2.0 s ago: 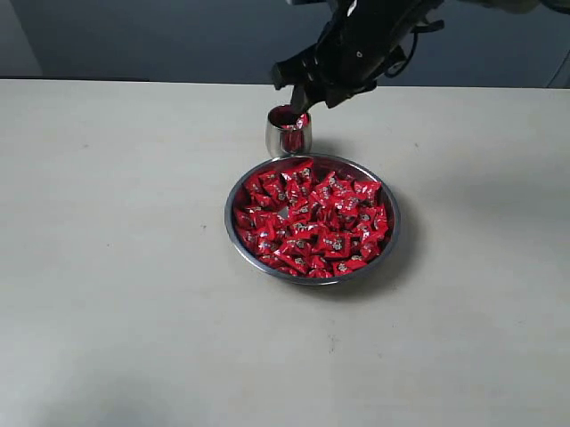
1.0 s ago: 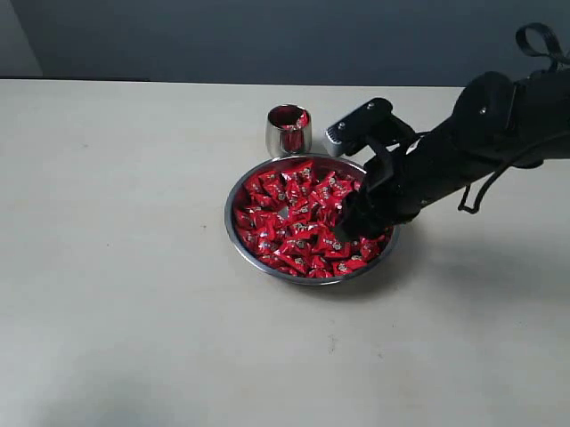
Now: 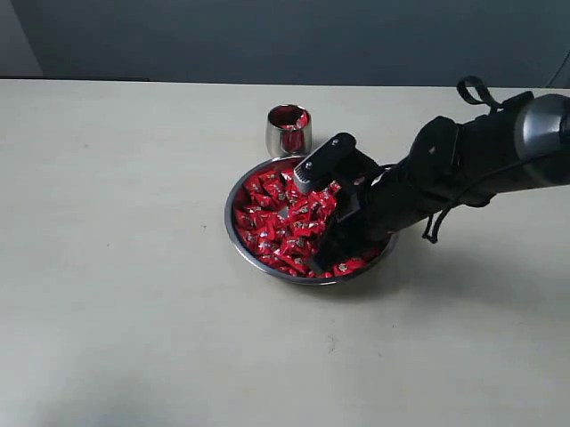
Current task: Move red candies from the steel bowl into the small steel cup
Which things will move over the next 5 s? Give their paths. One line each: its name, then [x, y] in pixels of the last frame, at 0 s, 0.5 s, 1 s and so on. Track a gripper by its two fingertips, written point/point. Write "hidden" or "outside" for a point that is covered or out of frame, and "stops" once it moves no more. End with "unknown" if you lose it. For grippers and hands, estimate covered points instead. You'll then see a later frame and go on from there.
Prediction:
red wrapped candy: hidden hidden [287, 106] [287, 112] [286, 117] stops
red wrapped candy: [293, 190] [293, 190] [293, 190] [293, 190] [293, 190] [293, 191] [293, 191] [292, 190] [291, 175] [289, 126] [288, 102]
robot's right gripper: [325, 244]/[327, 241] [323, 188]/[323, 188] [283, 95]/[283, 95] [280, 103]/[281, 103] [271, 107]/[297, 99] [279, 172]/[304, 161] [271, 191]/[297, 178] [284, 191]/[290, 188] [285, 187]/[287, 186] [281, 122]/[281, 122] [275, 79]/[276, 79]

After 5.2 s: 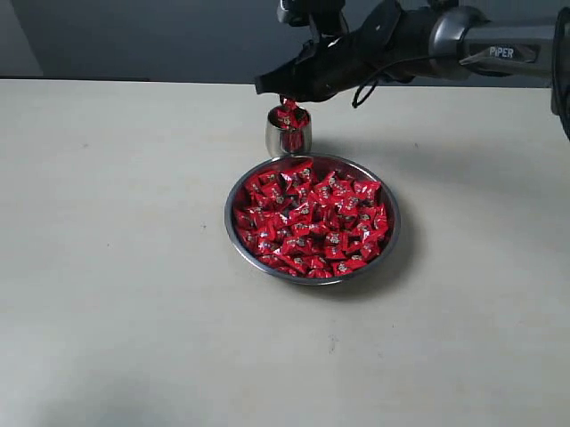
red wrapped candy: [289, 105] [292, 119] hidden hidden hidden hidden hidden hidden hidden [297, 119] [296, 119]
red wrapped candy: [280, 200] [280, 200] [280, 200] [280, 200] [280, 200] [280, 200] hidden hidden hidden [291, 113] [288, 117]
robot's right gripper: [286, 91]/[286, 91] [288, 116]/[294, 116] [272, 84]/[298, 81] [279, 155]/[304, 147] [272, 196]/[296, 186] [259, 195]/[280, 186] [269, 185]/[269, 185] [270, 208]/[290, 197] [271, 176]/[282, 171] [288, 93]/[300, 89] [295, 115]/[311, 112]

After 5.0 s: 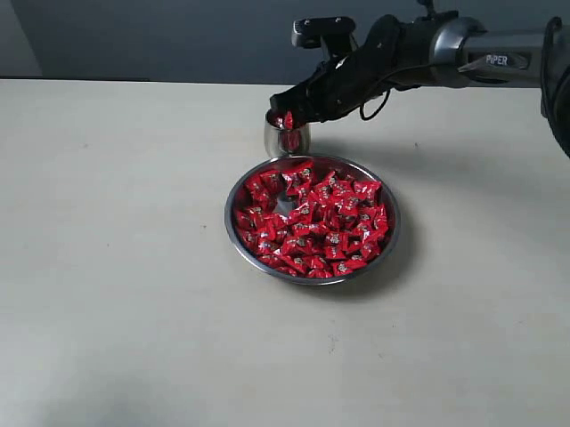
robot's right gripper: [295, 115]/[311, 112] [289, 111]/[309, 107] [304, 105]/[317, 102] [367, 114]/[367, 113] outside outside outside outside outside outside outside

